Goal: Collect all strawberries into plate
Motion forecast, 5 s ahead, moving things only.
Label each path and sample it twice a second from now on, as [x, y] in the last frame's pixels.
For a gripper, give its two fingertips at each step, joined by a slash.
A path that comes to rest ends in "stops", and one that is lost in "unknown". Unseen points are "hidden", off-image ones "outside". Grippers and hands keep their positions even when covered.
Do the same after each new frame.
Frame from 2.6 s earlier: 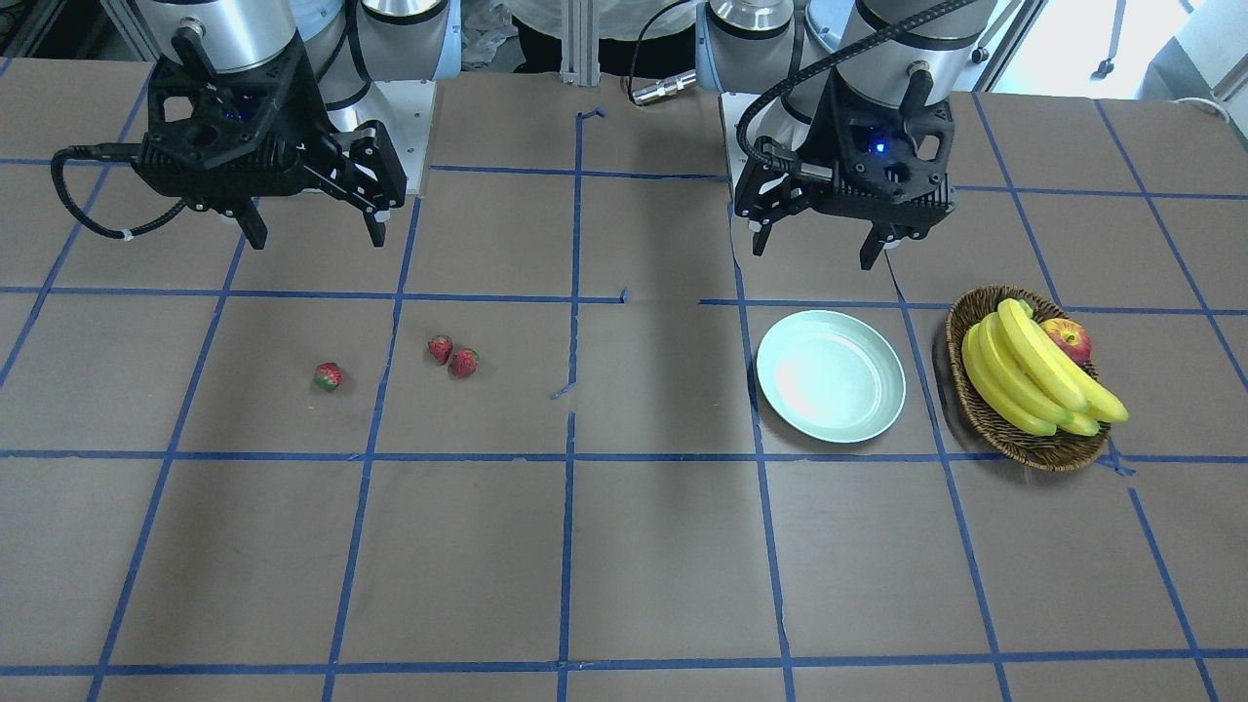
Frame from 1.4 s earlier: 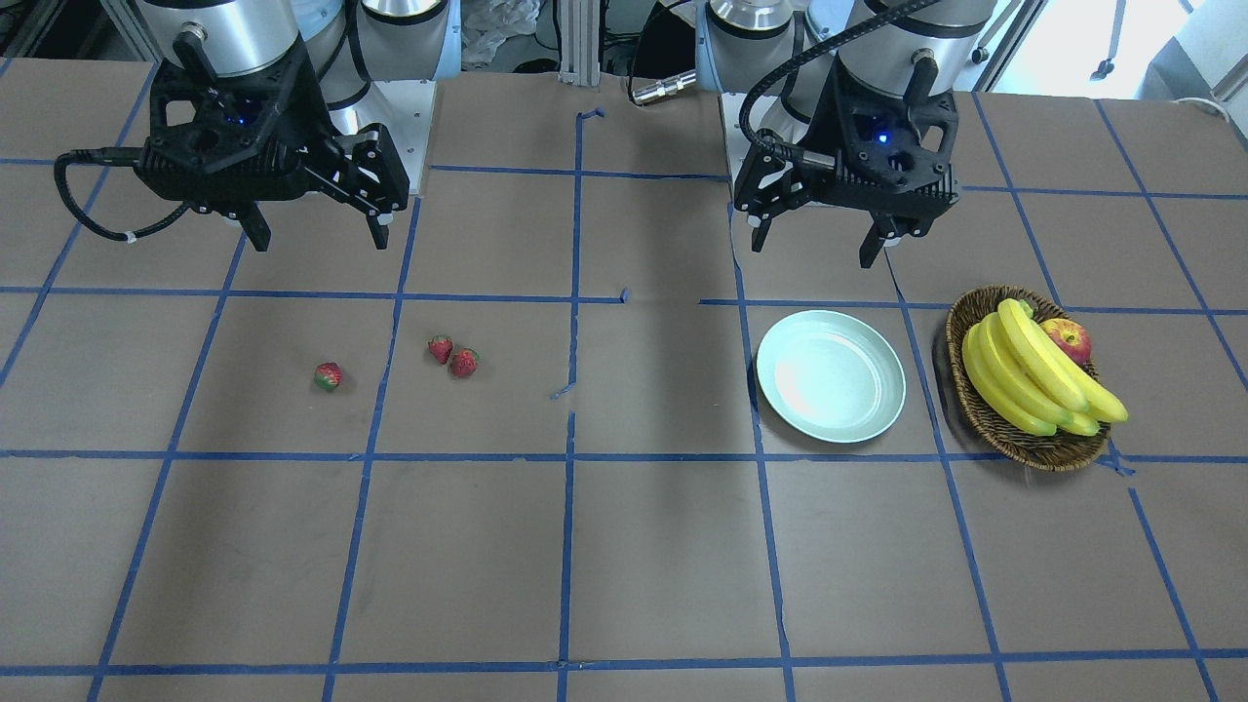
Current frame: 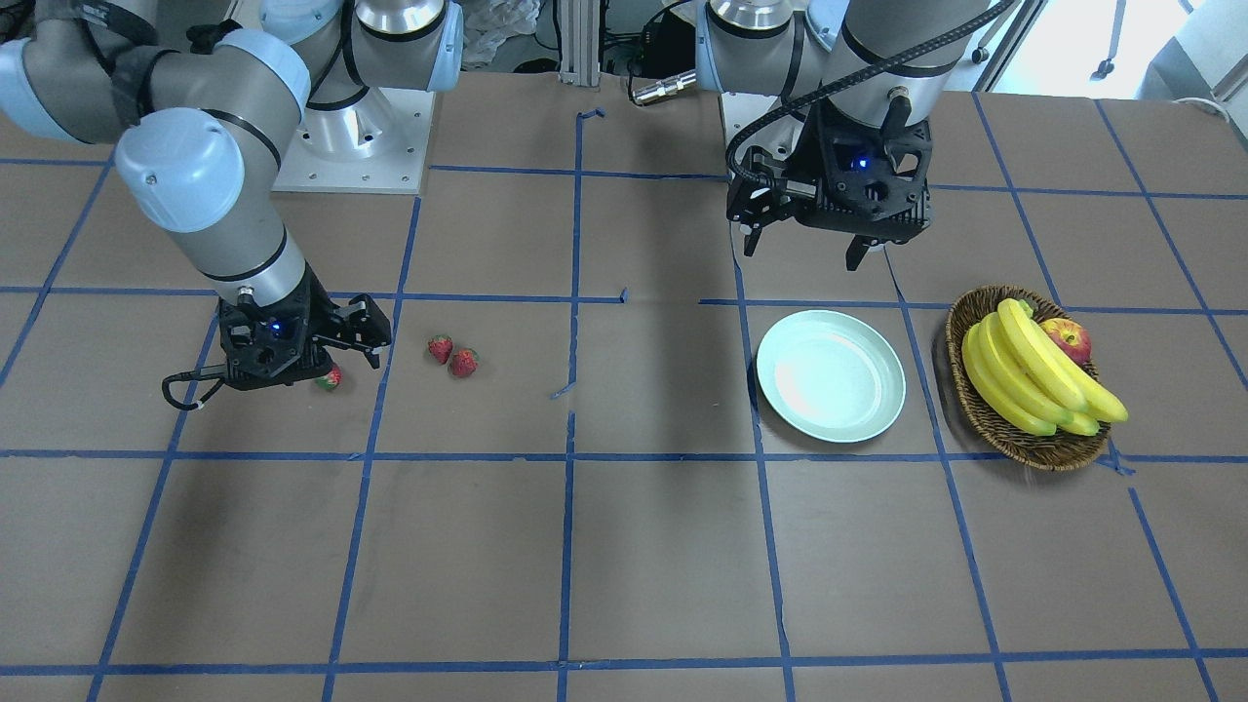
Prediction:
red strawberry with green cap: [328, 376] [328, 376] [328, 376] hidden hidden hidden hidden hidden [571, 372] stops
robot's right gripper: [374, 363]/[295, 378] [369, 378]/[298, 388] [361, 382]/[294, 379] [363, 377]/[311, 374] [348, 382]/[325, 380] [451, 391]/[427, 390] [569, 364]/[547, 364] [612, 360]/[573, 361] [630, 352]/[565, 356] [573, 371]/[507, 370] [508, 364]/[444, 365]

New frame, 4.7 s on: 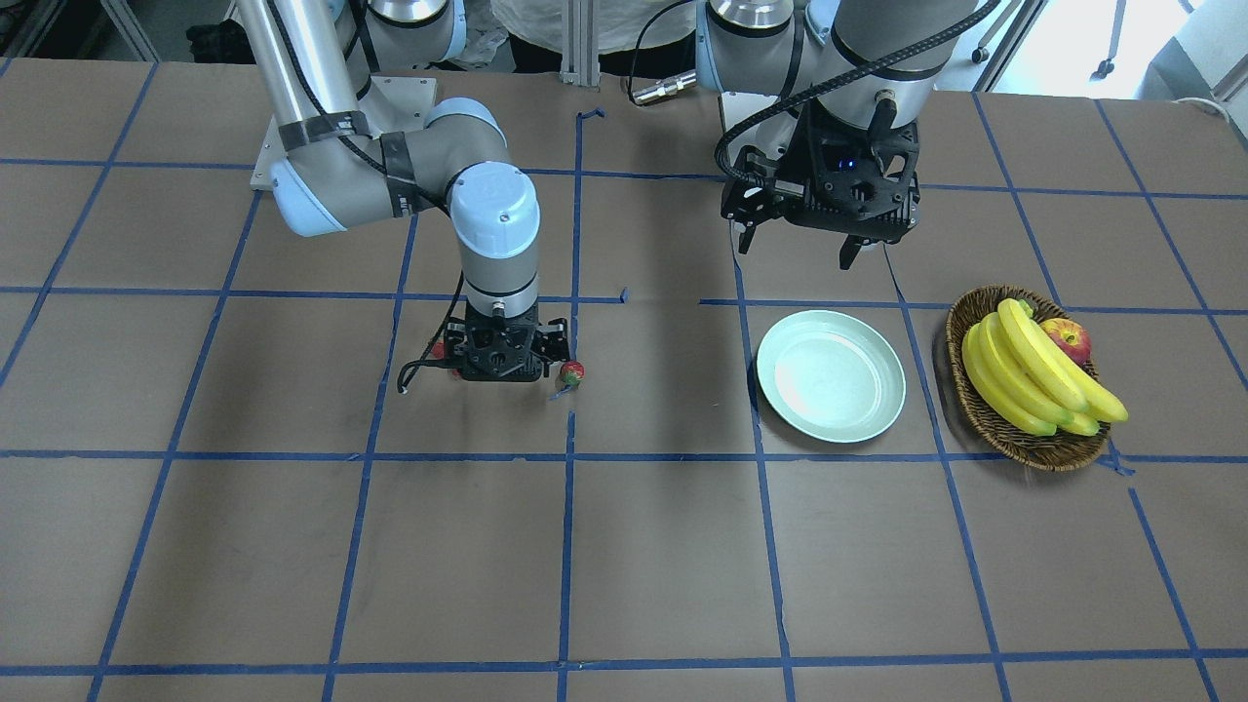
robot's right gripper: [543, 371]/[477, 370] [507, 362]/[444, 363] [491, 365]/[458, 366] [502, 372]/[477, 373] [586, 383]/[561, 382] [641, 376]/[617, 376] [650, 370]/[618, 370] [633, 367]/[566, 366] [512, 357]/[445, 358] [481, 336]/[417, 337] [458, 342]/[428, 342]

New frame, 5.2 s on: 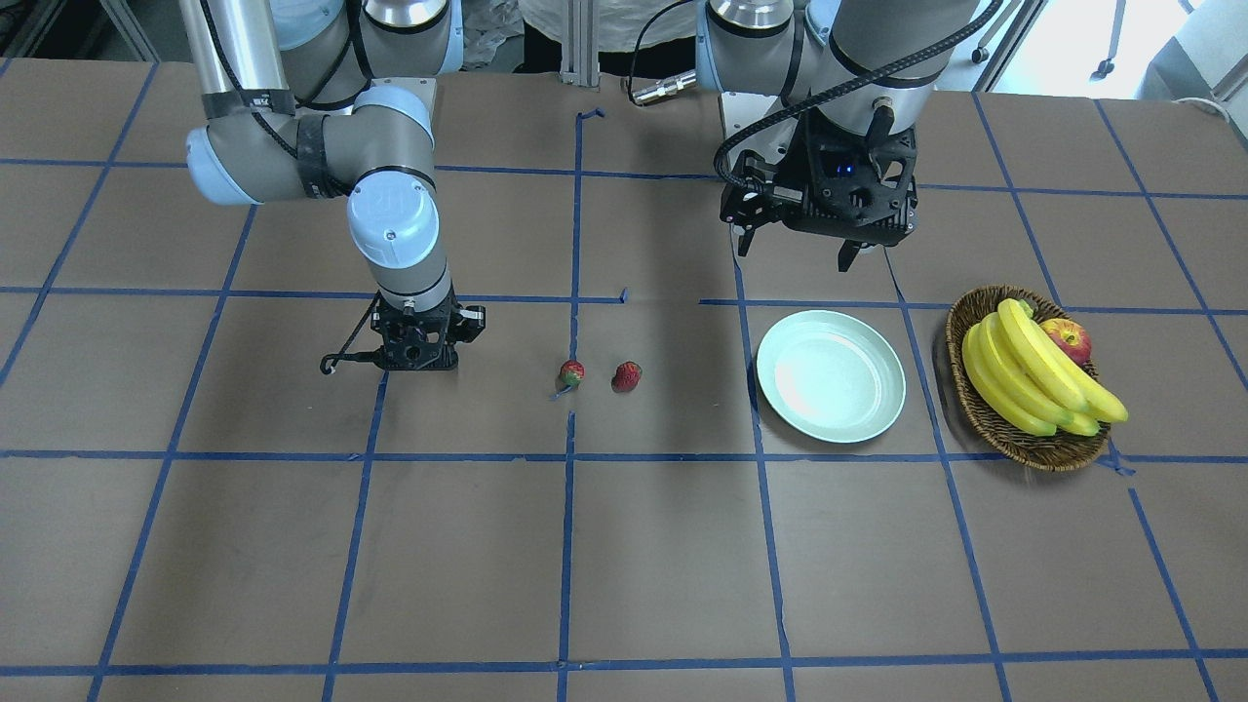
robot's left gripper: [838, 263]/[748, 250] [838, 263]/[748, 250] [839, 262]/[748, 250] [838, 262]/[748, 249] [839, 262]/[748, 250] [839, 262]/[748, 249] [838, 264]/[748, 251] [838, 265]/[748, 252] [837, 267]/[747, 254] [836, 269]/[746, 257] [801, 309]/[721, 300]
robot's right gripper: [452, 347]/[429, 347] [483, 374]/[462, 374] [628, 360]/[607, 362] [690, 363]/[670, 365] [701, 361]/[656, 364] [590, 364]/[520, 368] [405, 338]/[321, 350] [377, 243]/[278, 262] [353, 229]/[247, 241] [332, 244]/[221, 252] [335, 246]/[224, 254]

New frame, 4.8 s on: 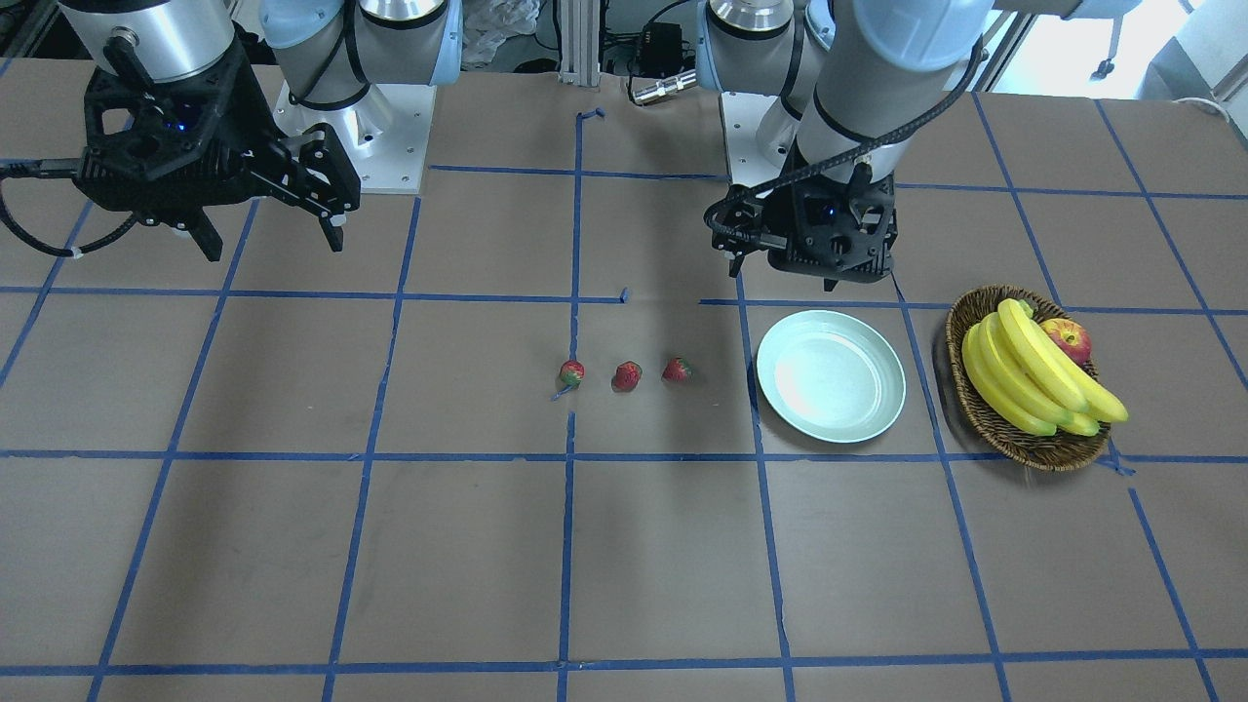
red strawberry: [675, 371] hidden hidden hidden hidden hidden hidden hidden [831, 406] stops
robot's left gripper: [824, 283]/[738, 271] [770, 343]/[699, 337] [731, 365]/[666, 363] [721, 369]/[659, 368] [717, 372]/[659, 371] [704, 376]/[681, 376] [788, 375]/[763, 376] [823, 352]/[775, 353] [764, 363]/[697, 363] [678, 377]/[616, 379] [655, 376]/[601, 379]

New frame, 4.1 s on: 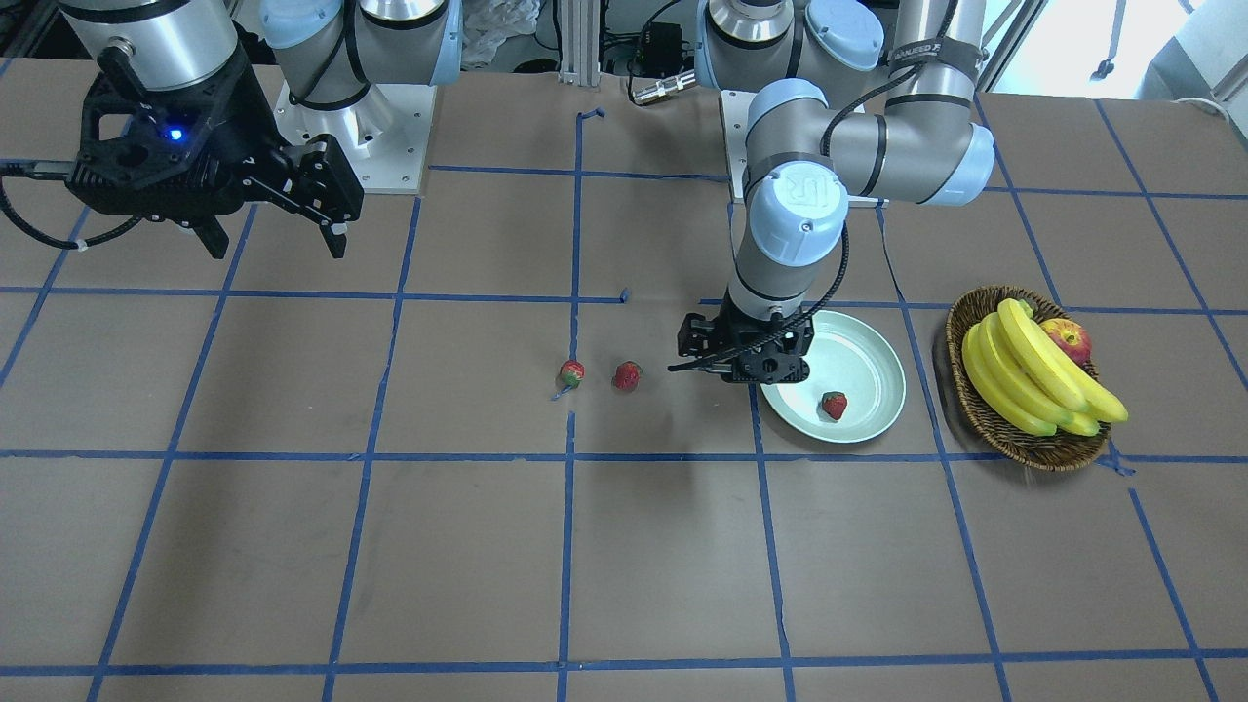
red strawberry with green cap: [571, 372] [571, 372] [571, 372] [571, 372] [571, 372] [571, 372] [571, 372] [571, 372] [571, 372] [571, 372] [621, 376]
red strawberry: [626, 376] hidden hidden hidden hidden hidden hidden [790, 372] stops
robot's left gripper: [742, 368]/[675, 368] [670, 377]/[609, 379] [649, 377]/[605, 380] [647, 384]/[623, 385] [759, 389]/[734, 390] [820, 374]/[794, 374] [774, 369]/[708, 368] [648, 365]/[585, 361] [609, 358]/[555, 355] [590, 363]/[565, 362] [604, 372]/[590, 370]

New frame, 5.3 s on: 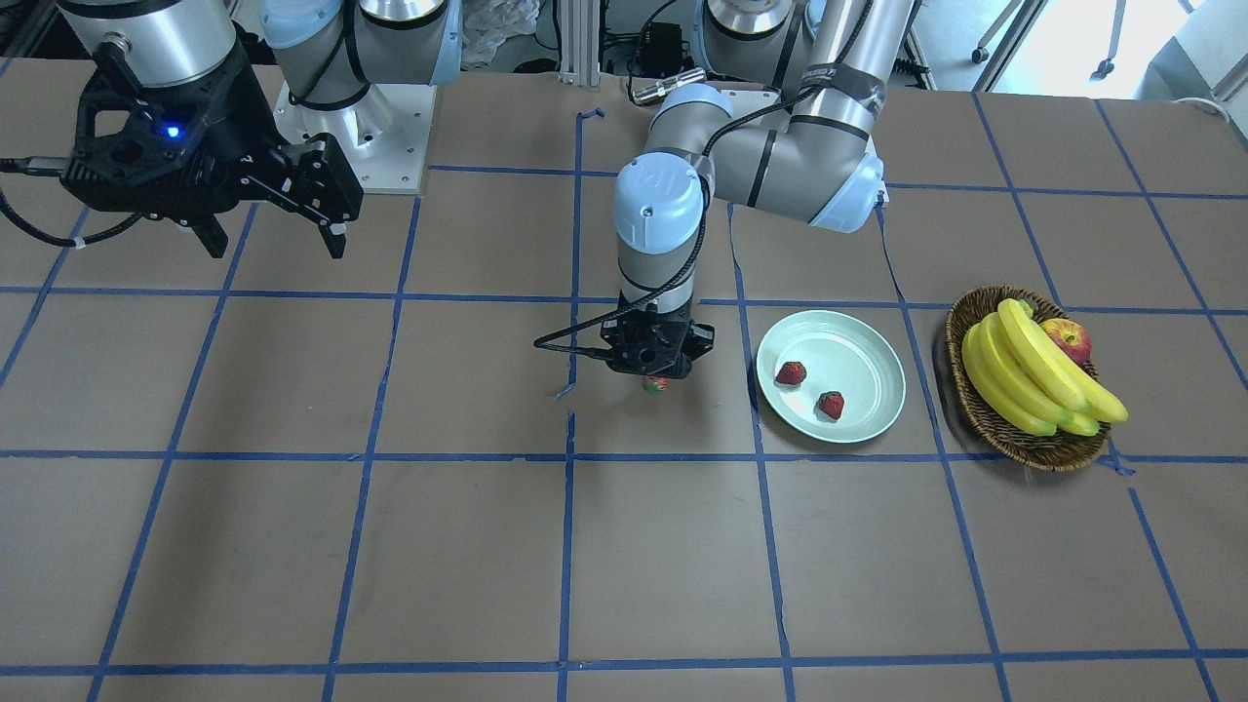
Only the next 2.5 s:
red strawberry with green cap: [655, 378] hidden hidden hidden hidden [831, 343]
robot's left gripper: [669, 368]/[655, 366] [789, 330]/[775, 328] [844, 324]/[819, 320] [844, 343]/[776, 335] [866, 325]/[775, 313] [885, 292]/[787, 277]

